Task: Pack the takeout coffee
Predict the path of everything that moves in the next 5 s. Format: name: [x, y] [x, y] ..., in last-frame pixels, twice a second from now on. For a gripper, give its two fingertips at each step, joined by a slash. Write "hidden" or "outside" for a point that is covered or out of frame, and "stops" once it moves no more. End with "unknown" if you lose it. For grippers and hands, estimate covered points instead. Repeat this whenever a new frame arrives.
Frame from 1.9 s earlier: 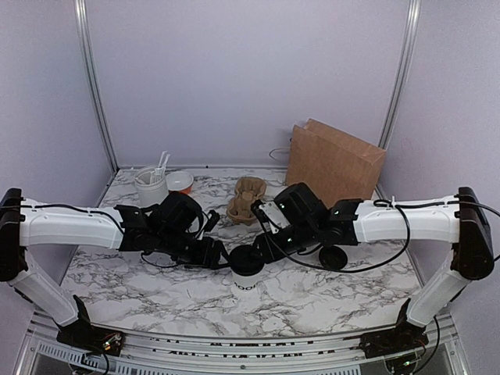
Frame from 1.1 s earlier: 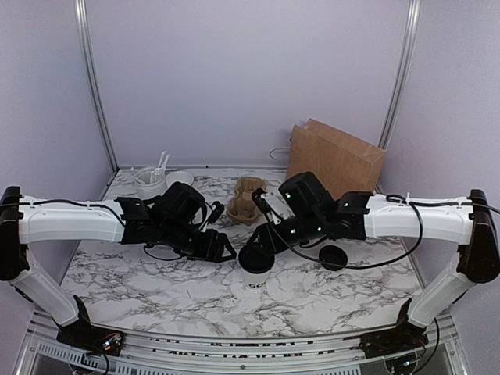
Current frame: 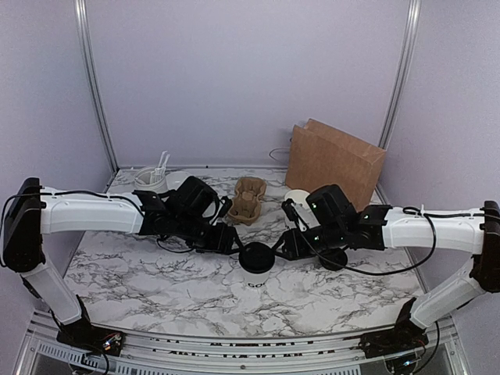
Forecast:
robot's left gripper: [223, 248]/[241, 249] [223, 250]/[241, 251] [224, 251]/[242, 251] [224, 252]/[242, 253] [225, 252]/[242, 253] [225, 251]/[242, 251] [226, 248]/[244, 249] [217, 248]/[235, 250] [212, 251]/[230, 253] [208, 252]/[225, 253] [200, 248]/[218, 248]
robot's right gripper: [272, 251]/[282, 250] [273, 253]/[282, 252] [273, 255]/[281, 254] [272, 255]/[280, 255] [271, 256]/[279, 255] [272, 254]/[279, 254] [273, 249]/[281, 249] [274, 248]/[282, 247] [275, 267]/[284, 264] [273, 285]/[280, 280] [258, 284]/[265, 278]

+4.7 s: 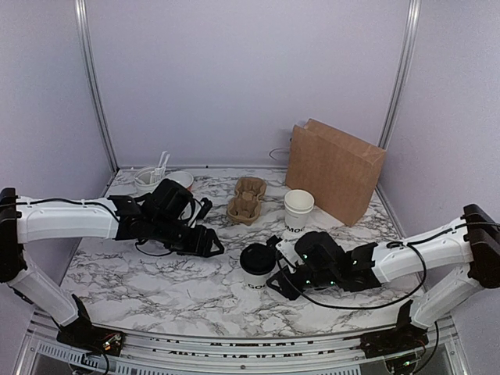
white paper cup with black lid: [258, 266] [241, 259] [228, 254] [229, 254] [229, 254] [230, 253] [231, 253] [232, 253] stops
robot's left gripper: [205, 250]/[222, 251] [197, 246]/[215, 247] [191, 247]/[209, 246] [192, 249]/[210, 248] [194, 250]/[211, 249] [195, 249]/[213, 248] [198, 247]/[215, 245] [199, 247]/[217, 246] [200, 247]/[217, 245] stops
robot's right gripper: [267, 284]/[274, 279] [242, 279]/[249, 274] [226, 275]/[233, 270] [249, 240]/[256, 238] [247, 244]/[254, 244] stops

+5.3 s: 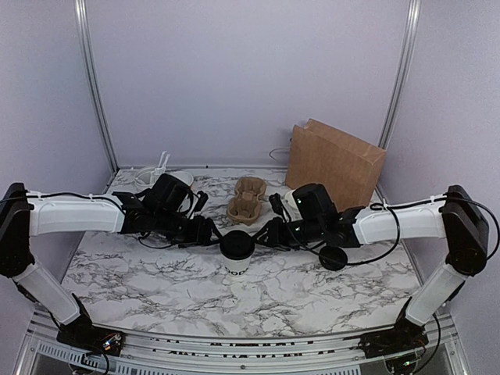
robot's left gripper: [205, 242]/[222, 240] [205, 240]/[222, 239] [207, 249]/[224, 249] [207, 251]/[224, 251] [205, 251]/[221, 252] [204, 249]/[221, 249] [204, 248]/[221, 248] [204, 247]/[221, 248] [205, 247]/[221, 247] [206, 248]/[222, 246] [203, 242]/[221, 241]

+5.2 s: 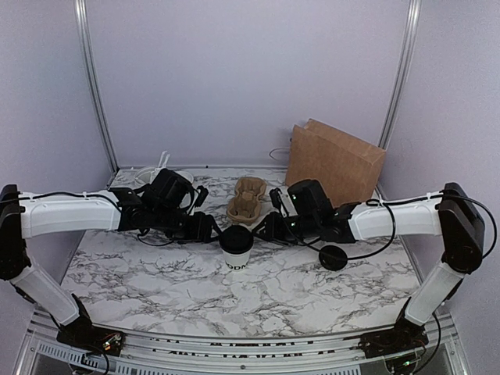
robot's left gripper: [205, 238]/[222, 237] [230, 225]/[230, 225] [230, 229]/[230, 229] [224, 225]/[224, 225] [223, 226]/[223, 226] [227, 216]/[227, 215] [226, 235]/[226, 235] [227, 216]/[227, 216] [225, 243]/[225, 243] [231, 224]/[231, 224] [227, 232]/[227, 232]
robot's right gripper: [253, 233]/[259, 235] [256, 223]/[260, 225] [246, 215]/[249, 217] [239, 218]/[239, 218] [234, 239]/[234, 239] stops

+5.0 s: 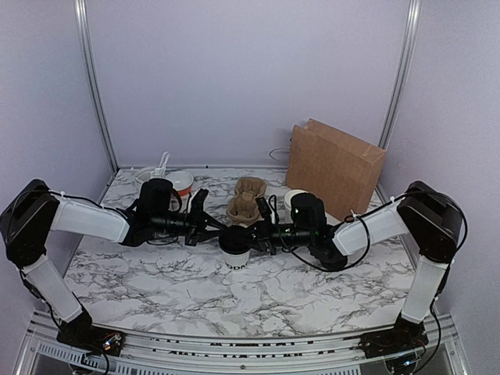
robot's left gripper: [227, 230]/[227, 230] [230, 233]/[230, 233] [229, 223]/[229, 223] [229, 239]/[229, 239] [229, 237]/[229, 237] [229, 235]/[229, 235] [227, 194]/[232, 188] [187, 181]/[209, 173] [203, 222]/[232, 227] [216, 226]/[247, 237] [219, 229]/[248, 240]
robot's right gripper: [234, 239]/[234, 239] [234, 239]/[234, 239] [234, 238]/[234, 238] [234, 238]/[234, 238] [234, 227]/[234, 227] [236, 235]/[236, 235] [238, 201]/[242, 203] [230, 207]/[256, 199] [268, 202]/[296, 198] [277, 198]/[305, 195] [278, 197]/[306, 195]

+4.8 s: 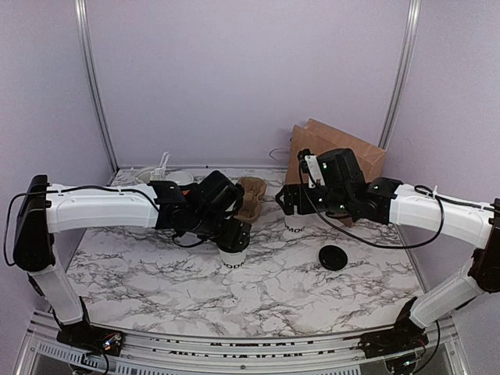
white paper cup with black lid: [233, 246] [233, 246] [229, 243] [184, 239] [143, 236] [131, 234] stops
robot's left gripper: [218, 228]/[248, 240] [222, 230]/[246, 241] [219, 228]/[242, 238] [174, 223]/[198, 228] [125, 227]/[148, 226] [113, 227]/[138, 224] [110, 228]/[141, 224] [108, 226]/[139, 222] [110, 215]/[141, 209] [119, 194]/[149, 189] [131, 190]/[162, 187]
robot's right gripper: [277, 198]/[305, 195] [278, 197]/[307, 194] [278, 197]/[307, 194] [278, 194]/[307, 191] [277, 194]/[305, 191] [278, 194]/[305, 190] [278, 194]/[305, 190] [278, 194]/[306, 191] [282, 177]/[310, 175] [309, 146]/[334, 146] [310, 131]/[331, 126]

